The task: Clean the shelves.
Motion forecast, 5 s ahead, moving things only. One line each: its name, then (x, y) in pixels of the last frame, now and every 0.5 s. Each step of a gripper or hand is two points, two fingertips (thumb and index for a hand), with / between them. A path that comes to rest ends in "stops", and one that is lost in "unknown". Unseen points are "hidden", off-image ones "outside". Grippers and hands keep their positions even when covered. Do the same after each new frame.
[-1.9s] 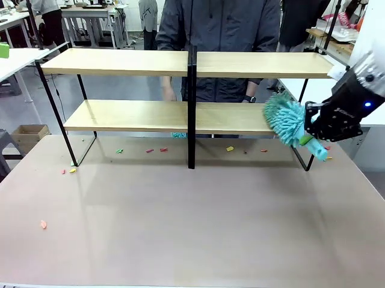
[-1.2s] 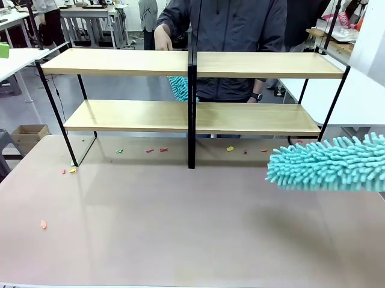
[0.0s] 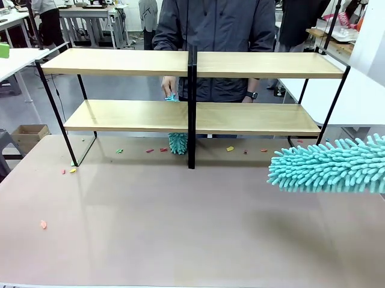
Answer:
teal microfiber duster: (336, 166) (322, 103) (323, 63) (333, 32) (348, 4) stops
teal microfiber duster: (176, 125) (114, 130) (100, 131) (120, 126) (153, 118) (170, 133) hidden hidden hidden hidden (181, 132)
green paper scrap: (119, 151) hidden hidden hidden (78, 152) stops
pink paper scrap: (150, 151) hidden (73, 143) stops
red paper scrap: (164, 149) hidden (60, 142) stops
hand on the left: (174, 94)/(168, 97) (136, 98)/(129, 99) (130, 99)/(122, 100) (144, 99)/(136, 99) (165, 98)/(158, 98) (168, 116)/(165, 122) (166, 125)/(164, 134) (165, 126)/(164, 135) (163, 127)/(163, 135) (164, 124)/(164, 133) (175, 110)/(172, 117)
hand on the right: (240, 110)/(242, 118) (240, 110)/(241, 117) (239, 110)/(241, 117) (238, 110)/(240, 117) (238, 111)/(239, 118) (236, 112)/(238, 119) (235, 122)/(237, 130) (236, 123)/(238, 131) (237, 125)/(239, 133) (238, 124)/(240, 133) (244, 116)/(246, 124)

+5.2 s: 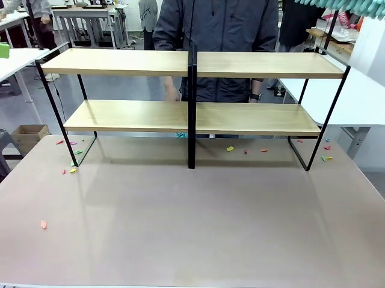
teal microfiber duster: (348, 4) (348, 4) (335, 23) (326, 72) (323, 107) (316, 159) (309, 193) (307, 202) (305, 209) (299, 211) (296, 212)
teal microfiber duster: (181, 132) (184, 132) (185, 132) (189, 129) (192, 106) (201, 114) (222, 132) (254, 134) (280, 130) (268, 118) (222, 126)
yellow paper scrap: (230, 149) (230, 149) (230, 149) (230, 149) (230, 149) (230, 149) (237, 149) hidden hidden (292, 148) (292, 148)
dark pink paper scrap: (245, 152) (245, 152) (245, 152) (245, 152) (245, 152) (245, 152) (245, 152) hidden hidden (302, 152) (302, 152)
orange-red paper scrap: (263, 151) (263, 151) (263, 151) (263, 151) (263, 151) (263, 151) (263, 151) hidden hidden (304, 150) (304, 150)
hand on the left: (179, 104)/(174, 111) (182, 101)/(177, 109) (183, 102)/(179, 109) (185, 101)/(180, 108) (185, 82)/(180, 90) (201, 87)/(195, 92) (226, 101)/(220, 105) (249, 102)/(244, 108) (261, 99)/(258, 105) (248, 95)/(245, 100) (205, 104)/(202, 110)
hand on the right: (246, 113)/(248, 120) (243, 113)/(245, 120) (243, 113)/(244, 120) (243, 113)/(245, 120) (244, 113)/(246, 120) (246, 112)/(248, 120) (248, 111)/(250, 118) (251, 110)/(254, 117) (254, 109)/(256, 116) (256, 111)/(259, 118) (256, 117)/(258, 125)
robot's left gripper: (4, 53)/outside (4, 53)/outside (5, 55)/outside (44, 105)/(47, 105) (35, 105)/(40, 107) (34, 162)/(34, 175) (61, 163)/(60, 178) stops
robot's right gripper: outside outside outside outside outside outside outside outside outside outside (379, 137)/(384, 108)

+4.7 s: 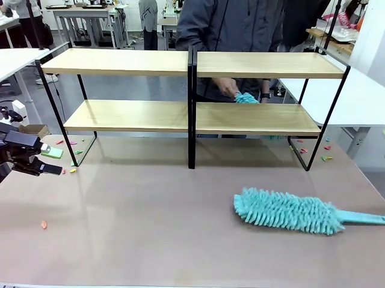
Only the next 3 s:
teal microfiber duster: (256, 112) (200, 134) hidden hidden hidden hidden hidden
hand on the left: (238, 92)/(234, 98) (183, 111)/(180, 118) (180, 129)/(179, 137) (181, 129)/(180, 137) (182, 128)/(181, 137) (186, 127)/(185, 135) (190, 125)/(188, 133)
hand on the right: (257, 112)/(260, 119) (254, 121)/(257, 128) (252, 129)/(254, 137) (253, 127)/(255, 136) (253, 126)/(255, 134) (256, 124)/(258, 131) (258, 122)/(260, 130)
robot's right gripper: outside/(382, 138) (378, 139)/outside stops

